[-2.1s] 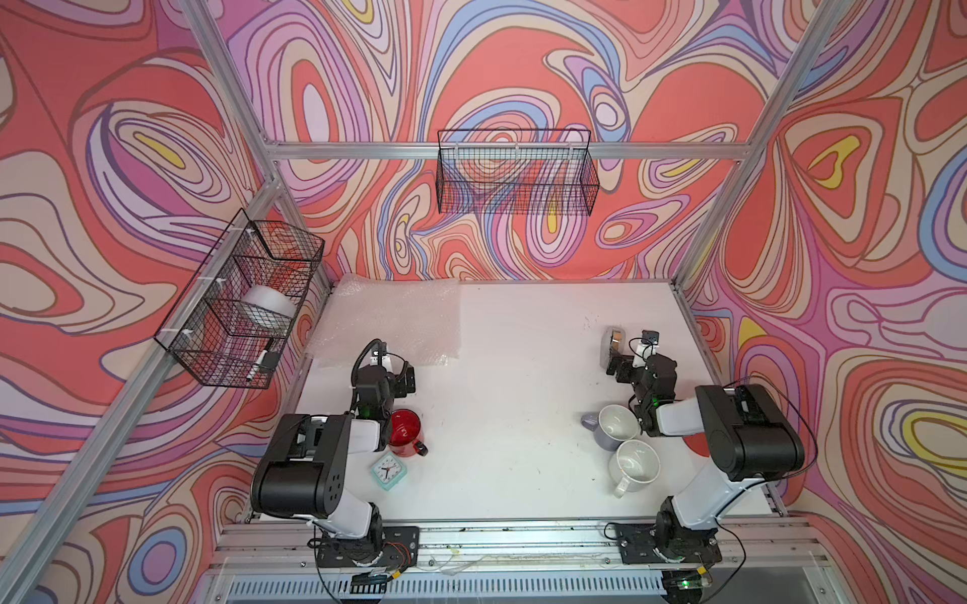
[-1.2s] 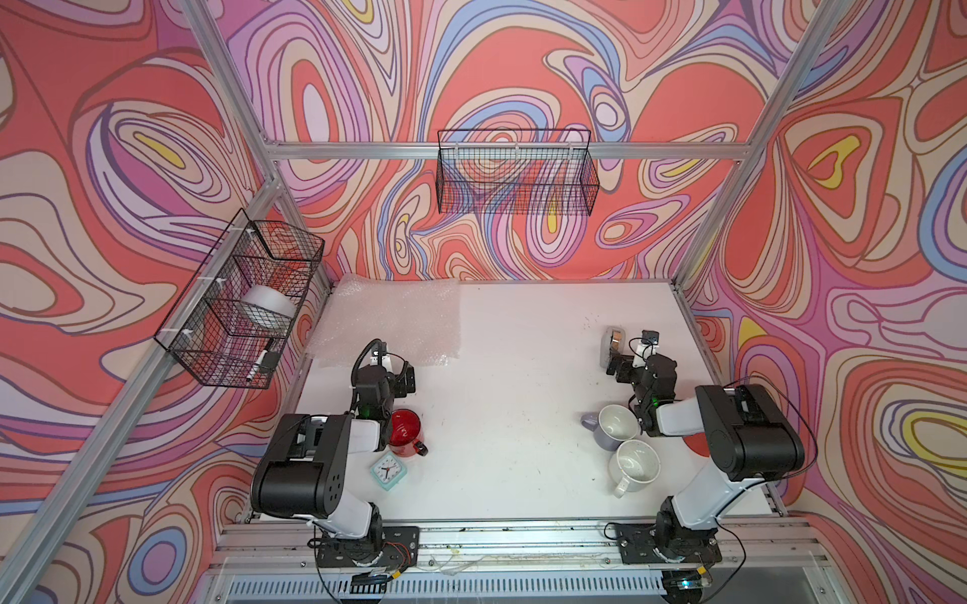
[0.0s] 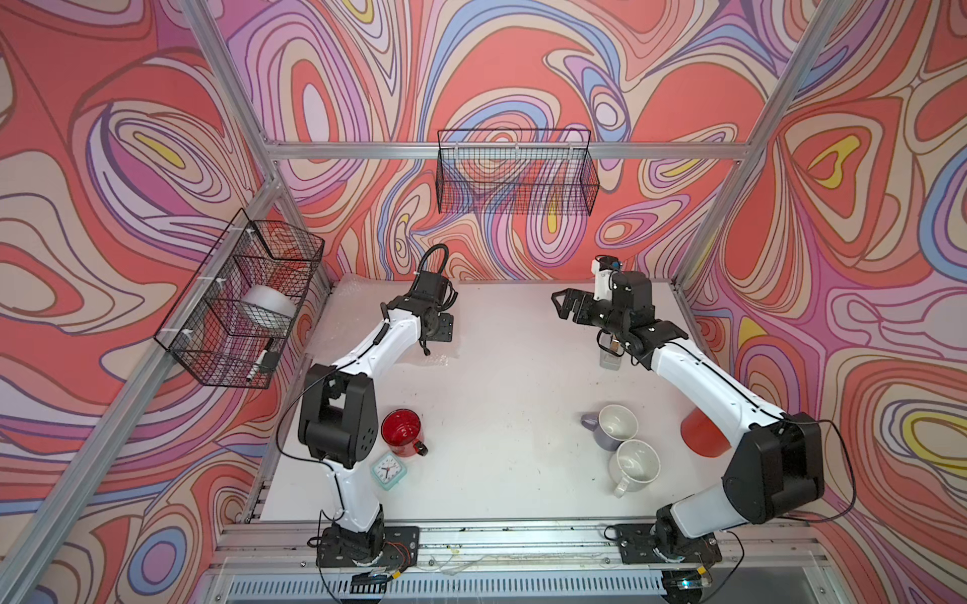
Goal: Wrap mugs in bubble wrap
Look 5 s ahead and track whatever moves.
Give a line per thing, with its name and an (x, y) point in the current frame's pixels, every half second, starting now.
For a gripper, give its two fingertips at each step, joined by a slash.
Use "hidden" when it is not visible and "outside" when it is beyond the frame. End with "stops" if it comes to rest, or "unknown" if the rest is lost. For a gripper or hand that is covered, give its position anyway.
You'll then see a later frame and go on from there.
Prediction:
clear bubble wrap sheet: (388, 322) (388, 322) (388, 322) (395, 327) (405, 336) (423, 347) (453, 362) (483, 377) (497, 383) (499, 384) (503, 393)
robot's left gripper: (418, 328)/(444, 330) (433, 345)/(454, 350) (430, 353)/(446, 358) (432, 354)/(437, 356) (433, 339)/(433, 340) (525, 378)/(535, 380) (468, 359)/(488, 355) (410, 371)/(437, 363) (409, 382)/(434, 376) (421, 393)/(431, 391) (420, 411)/(437, 404)
robot's right gripper: (554, 296)/(584, 301) (564, 310)/(594, 316) (564, 314)/(595, 320) (565, 314)/(594, 320) (580, 311)/(611, 321) (603, 316)/(630, 334) (560, 332)/(583, 341) (541, 374)/(566, 379) (554, 376)/(577, 381) (562, 376)/(566, 377) (560, 378)/(576, 381)

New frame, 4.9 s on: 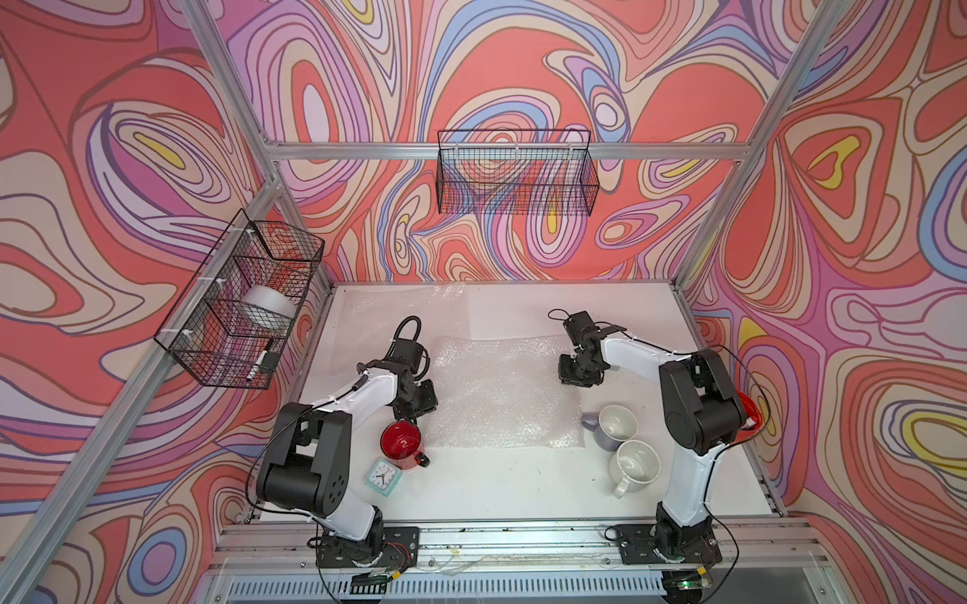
red mug: (402, 444) (402, 444) (402, 444) (400, 444) (393, 439) (444, 392) (488, 350) hidden hidden hidden hidden
robot's left gripper: (423, 412)/(434, 408) (410, 373)/(435, 362) (381, 356)/(404, 339) (378, 358)/(401, 341) (376, 359)/(398, 342) (354, 349)/(379, 333) (420, 388)/(440, 378) (431, 389)/(449, 379) (433, 397)/(451, 386) (440, 407)/(457, 397) (447, 421)/(464, 410)
robot's right gripper: (563, 381)/(573, 383) (512, 363)/(531, 358) (424, 481)/(436, 457) (415, 465)/(423, 452) (410, 451)/(414, 446) (432, 406)/(436, 402) (498, 363)/(504, 362) (502, 367)/(507, 367) (504, 380)/(509, 380) stops

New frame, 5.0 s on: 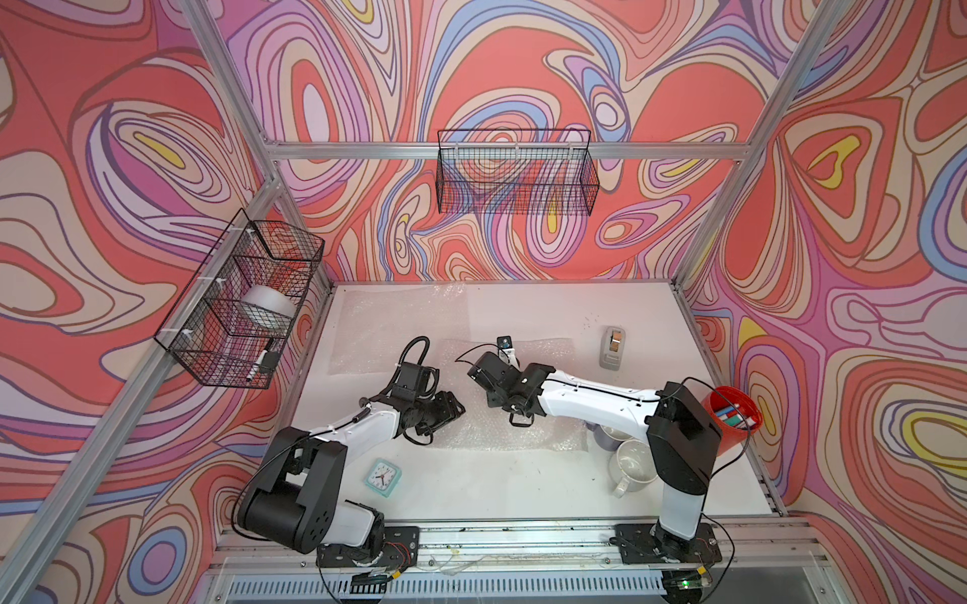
robot's left gripper: (447, 421)/(464, 410) (446, 418)/(463, 407) (443, 405)/(466, 396) (463, 386)/(487, 383) (472, 385)/(496, 382) (471, 385)/(495, 382) (469, 386)/(494, 384) (497, 394)/(526, 403) (500, 377)/(526, 383) (511, 374)/(511, 374) (501, 373)/(501, 373)
robot's right gripper: (503, 384)/(508, 383) (496, 394)/(506, 393) (512, 378)/(530, 378) (569, 387)/(588, 390) (567, 399)/(587, 401) (562, 395)/(571, 397) (558, 388)/(559, 388) (536, 359)/(536, 359) (528, 354)/(528, 354) (524, 352)/(527, 355) (518, 359)/(537, 367)

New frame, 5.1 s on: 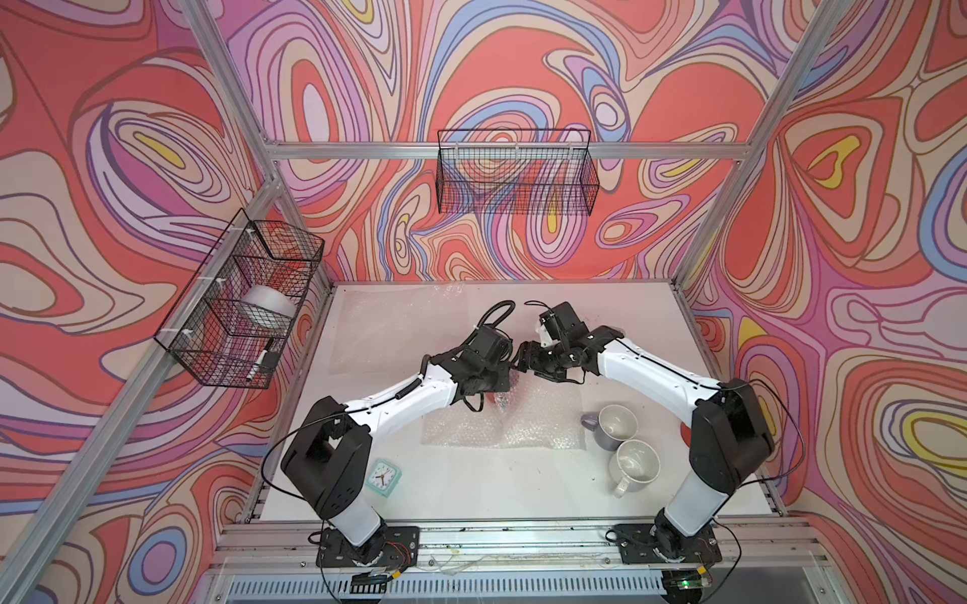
robot's left gripper: (500, 376)/(500, 376) (491, 380)/(495, 379) (471, 382)/(500, 378) (466, 387)/(496, 381) (467, 387)/(497, 382) (467, 388)/(497, 382) (466, 389)/(497, 382) (466, 390)/(496, 383) (468, 391)/(495, 384) (469, 389)/(491, 382) (462, 381)/(491, 371)
robot's right gripper: (512, 365)/(535, 372) (507, 374)/(533, 381) (505, 384)/(532, 389) (507, 359)/(531, 365) (528, 328)/(555, 337) (525, 338)/(544, 344) (529, 344)/(531, 344) (526, 333)/(526, 333) (506, 350)/(507, 350) (502, 372)/(502, 372) (502, 375)/(503, 375)

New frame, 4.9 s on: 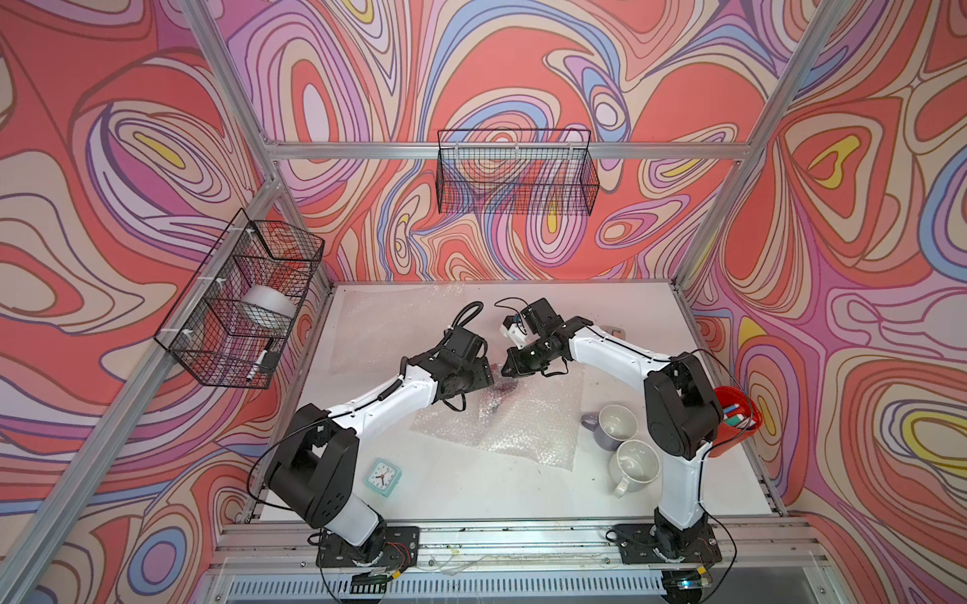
robot's left gripper: (461, 383)/(488, 374) (469, 386)/(496, 377) (469, 388)/(496, 378) (469, 388)/(496, 378) (468, 387)/(495, 377) (438, 372)/(464, 359) (421, 368)/(442, 359) (434, 348)/(451, 342) (447, 342)/(447, 342) (457, 345)/(457, 345) (490, 367)/(490, 367)
robot's right gripper: (503, 374)/(503, 374) (502, 376)/(502, 376) (497, 373)/(508, 371) (512, 366)/(529, 363) (506, 375)/(521, 371) (509, 375)/(515, 372) stops

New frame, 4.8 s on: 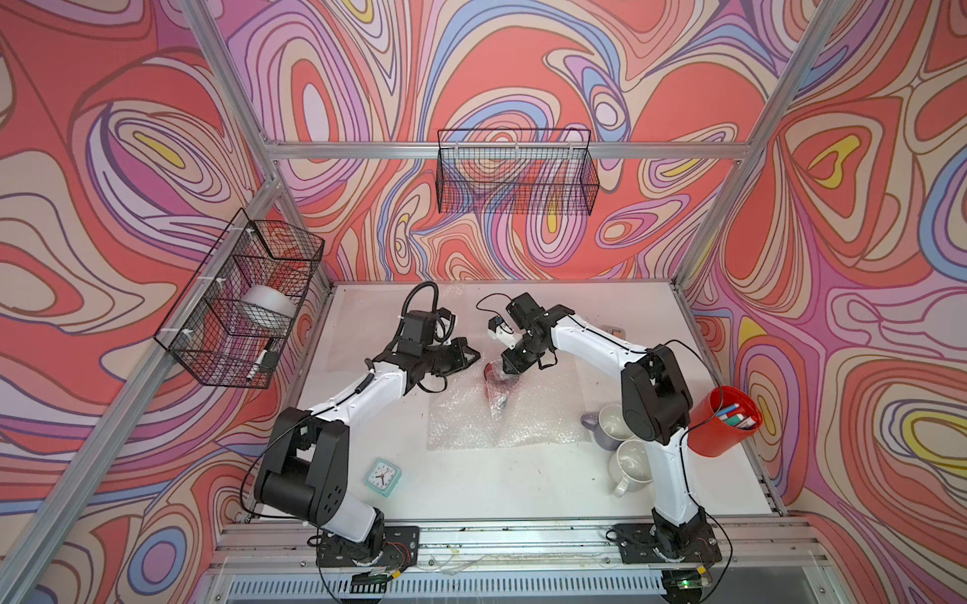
robot's left gripper: (479, 356)/(479, 356) (500, 379)/(500, 379) (501, 380)/(502, 379) (503, 381)/(507, 379) (497, 374)/(508, 371) (476, 372)/(490, 369) (482, 365)/(482, 365) (464, 371)/(488, 370) (462, 367)/(465, 368) (485, 365)/(485, 365) (505, 386)/(505, 386)
robot's right gripper: (505, 372)/(510, 368) (501, 372)/(512, 367) (506, 356)/(525, 351) (498, 370)/(519, 365) stops

